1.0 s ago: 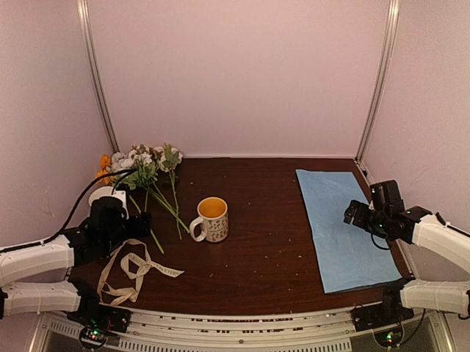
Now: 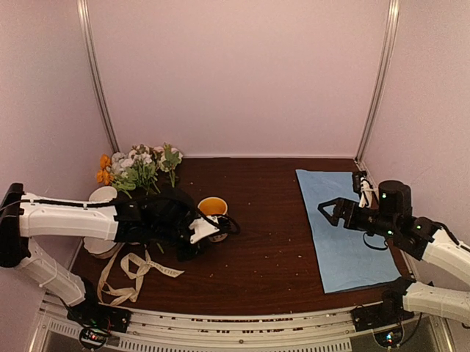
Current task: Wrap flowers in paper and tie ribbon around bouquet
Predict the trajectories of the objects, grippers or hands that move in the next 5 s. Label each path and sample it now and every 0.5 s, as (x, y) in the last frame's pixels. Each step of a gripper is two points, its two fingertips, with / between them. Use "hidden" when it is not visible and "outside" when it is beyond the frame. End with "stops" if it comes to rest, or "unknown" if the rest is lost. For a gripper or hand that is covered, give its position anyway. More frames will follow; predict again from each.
robot's left gripper: (210, 246)/(210, 246) (213, 242)/(213, 242) (211, 243)/(211, 243) (205, 236)/(205, 236) (214, 224)/(214, 224) (227, 209)/(227, 209) (213, 192)/(213, 192) (201, 195)/(201, 195) (251, 202)/(251, 202) (243, 199)/(243, 199) (237, 191)/(237, 191)
robot's right gripper: (319, 206)/(339, 211) (316, 205)/(336, 209) (324, 202)/(343, 209) (317, 208)/(337, 215) (316, 208)/(336, 214) (312, 206)/(334, 212) (287, 193)/(310, 200) (260, 189)/(282, 196) (278, 185)/(303, 191) (290, 182)/(316, 187) (295, 180)/(321, 185)

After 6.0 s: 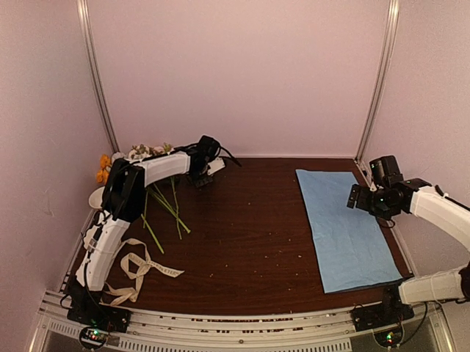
blue wrapping paper: (347, 230) (347, 230) (347, 230) (310, 230) (276, 228) (256, 224) (252, 224) (260, 226) (268, 229) (270, 234) (259, 242)
robot's left gripper: (200, 177)/(200, 177) (208, 159)/(216, 175) (203, 182)/(212, 198) (204, 182)/(213, 198) (220, 200)/(227, 213) (223, 222)/(229, 234) (220, 229)/(225, 242) (224, 230)/(225, 265) (225, 227)/(230, 250) (240, 238)/(240, 238) (176, 223)/(176, 223)
robot's right gripper: (350, 200)/(376, 209) (365, 205)/(388, 216) (358, 209)/(380, 219) (339, 211)/(351, 220) (309, 215)/(317, 223) (288, 209)/(295, 216) (285, 218)/(285, 218) (278, 169)/(278, 169) (276, 164)/(276, 165) (301, 145)/(311, 153) (310, 174)/(333, 178)

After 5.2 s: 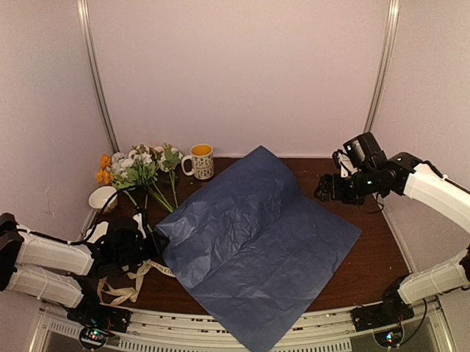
blue wrapping paper: (254, 246) (275, 249) (272, 245) stops
white rose stem: (173, 176) (173, 176) (173, 176) (173, 176) (173, 176) (173, 176) (173, 176) (177, 171) (146, 125) (221, 85) (259, 110)
robot's left gripper: (168, 240)/(168, 240) (189, 229)/(189, 229) (191, 216)/(191, 216) (158, 201)/(183, 200) (124, 195)/(138, 196) (154, 182)/(168, 182) (167, 187)/(179, 187) (174, 196)/(175, 196) (145, 148)/(146, 148) (208, 138)/(208, 138) (247, 170)/(247, 170)
robot's right gripper: (315, 193)/(340, 196) (319, 221)/(343, 222) (320, 239)/(341, 240) (315, 231)/(337, 232) (318, 220)/(341, 221) (319, 223)/(342, 224) (322, 223)/(345, 224) (326, 221)/(350, 222) (327, 213)/(351, 213) (279, 140)/(290, 143) (244, 134)/(247, 134)

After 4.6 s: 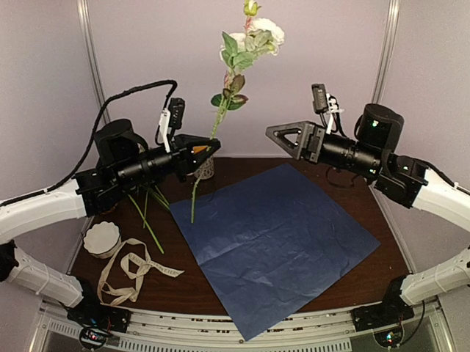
white rose stem: (234, 81) (263, 115) (287, 147) (285, 175) (284, 203) stops
pink rose stem: (146, 175) (146, 175) (146, 175) (146, 175) (146, 175) (148, 173) (141, 157) (170, 95) (233, 81) (268, 106) (271, 173)
white and lilac hydrangea bunch: hidden hidden hidden hidden (138, 170) (138, 170) (130, 166) (135, 186) (137, 191) stops
peach rose stem: hidden hidden hidden hidden (154, 170) (154, 170) (145, 159) (149, 174) (151, 178) stops
robot's left gripper: (218, 143)/(218, 144) (247, 170)/(247, 171) (195, 173)/(220, 179) (143, 201)/(164, 201) (134, 210)/(147, 208) (147, 208)/(147, 208) (132, 183)/(132, 183) (137, 155)/(137, 155) (200, 171)/(200, 172) (209, 177)/(220, 191) (176, 186)/(200, 189)
robot's right gripper: (268, 131)/(278, 134) (246, 135)/(246, 135) (280, 176)/(280, 176) (287, 205)/(299, 208) (289, 196)/(303, 197) (290, 205)/(305, 205) (291, 199)/(306, 200) (282, 196)/(298, 195) (212, 127)/(225, 130) (236, 131)/(237, 131) (266, 200)/(267, 201)

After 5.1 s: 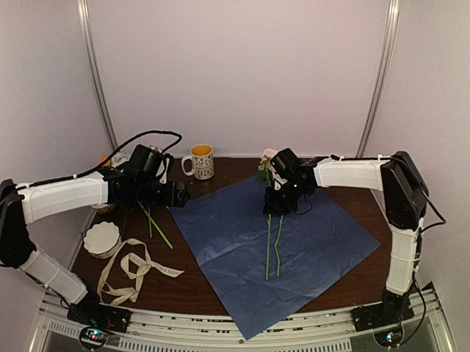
pink rose stem: (269, 194) (262, 207) stops
white and lilac hydrangea bunch: (137, 191) (137, 191) (137, 191) (137, 191) (139, 191) (140, 191) (140, 191) (156, 167) (182, 126) (208, 96) (214, 97)
robot's left gripper: (166, 196)/(190, 197) (130, 199)/(152, 194) (113, 203)/(130, 202) (121, 213)/(133, 214) (132, 215)/(143, 215) (132, 214)/(142, 214) (134, 217)/(141, 217) (138, 222)/(139, 222) (153, 172)/(154, 172) (218, 169)/(219, 169) (223, 172)/(223, 172)
robot's right gripper: (265, 211)/(271, 212) (275, 192)/(289, 194) (275, 199)/(289, 200) (277, 202)/(291, 201) (279, 197)/(293, 196) (279, 196)/(294, 195) (280, 192)/(294, 190) (282, 189)/(297, 187) (272, 178)/(286, 177) (212, 144)/(224, 143) (222, 157)/(229, 155)

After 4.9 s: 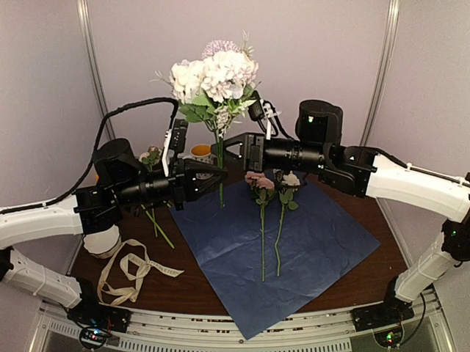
white and lilac hydrangea bunch: (215, 96) (211, 101) (232, 118) (260, 172) (270, 205) stops
peach rose stem: (152, 178) (152, 178) (152, 178) (152, 178) (152, 178) (152, 178) (155, 179) (166, 157) (206, 113) (262, 114) (263, 154)
robot's left gripper: (226, 172)/(227, 173) (226, 180)/(226, 181) (228, 197)/(229, 202) (167, 197)/(190, 199) (148, 210)/(169, 211) (142, 208)/(157, 207) (156, 209)/(160, 208) (149, 194)/(150, 194) (193, 185)/(194, 186) (238, 215)/(238, 215) (219, 197)/(237, 212)
robot's right gripper: (212, 149)/(219, 148) (231, 160)/(238, 154) (223, 176)/(224, 176) (270, 198)/(270, 198) (273, 220)/(286, 220) (264, 213)/(279, 212) (270, 218)/(285, 216) (271, 210)/(286, 208) (231, 185)/(241, 182) (231, 167)/(232, 167) (265, 176)/(266, 176)

